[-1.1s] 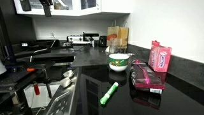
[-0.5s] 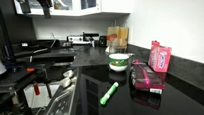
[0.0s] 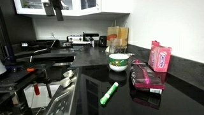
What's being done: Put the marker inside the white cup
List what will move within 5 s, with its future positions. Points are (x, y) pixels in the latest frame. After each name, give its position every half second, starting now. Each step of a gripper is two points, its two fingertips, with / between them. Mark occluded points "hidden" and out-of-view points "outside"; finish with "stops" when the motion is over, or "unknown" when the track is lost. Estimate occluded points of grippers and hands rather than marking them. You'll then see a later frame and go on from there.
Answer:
green marker: (109, 93) (109, 93) (109, 93) (109, 93) (109, 93) (108, 90) (109, 81) (116, 62) (122, 44) (131, 32) (127, 39)
gripper: (53, 16)/(61, 21) (89, 37)/(82, 38) (110, 68)/(96, 63) (120, 85)/(102, 78) (122, 89)/(108, 84) (114, 90)/(110, 89) (117, 75)/(114, 73) (123, 45)/(120, 45) (121, 37)/(119, 37) (141, 21)/(138, 22) (126, 42)/(124, 42)

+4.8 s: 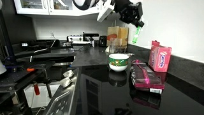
green marker: (138, 32) (114, 47) (113, 44) (109, 42) (107, 40) (109, 40) (115, 43) (119, 51) (119, 58) stops
gripper: (142, 27)/(139, 28) (118, 44)/(116, 43) (118, 41)/(116, 40) (113, 40)/(111, 39) (111, 35)/(108, 34) (112, 37)/(109, 36) (118, 40)/(115, 39) (122, 48)/(119, 48) (126, 47)/(116, 44) (128, 37)/(115, 31) (122, 32)/(109, 28)

